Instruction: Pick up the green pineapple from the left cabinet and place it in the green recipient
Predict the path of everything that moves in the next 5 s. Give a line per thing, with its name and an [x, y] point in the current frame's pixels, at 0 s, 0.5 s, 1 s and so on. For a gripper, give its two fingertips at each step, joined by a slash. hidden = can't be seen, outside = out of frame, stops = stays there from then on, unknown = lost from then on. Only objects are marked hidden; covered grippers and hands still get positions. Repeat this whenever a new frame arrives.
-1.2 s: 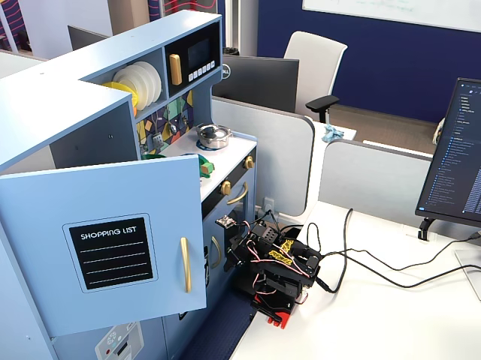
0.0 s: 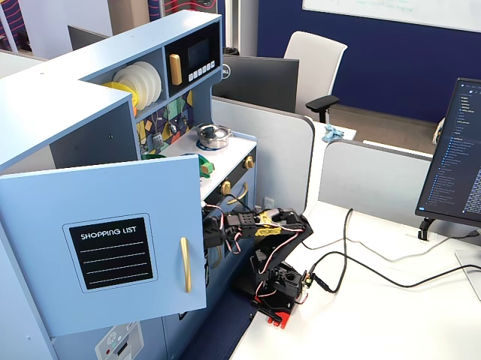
green toy pineapple: hidden hidden hidden hidden hidden hidden hidden [186, 142] [158, 145] hidden hidden
black robot gripper: [173, 246]/[174, 238] [153, 252]/[154, 236] [138, 254]/[140, 237] [133, 250]/[134, 239] [142, 243]/[144, 235] [160, 234]/[162, 226] [174, 214]/[178, 206] [174, 150]/[183, 143] [146, 153]/[156, 147] [141, 157]/[153, 146] [173, 207]/[180, 200]

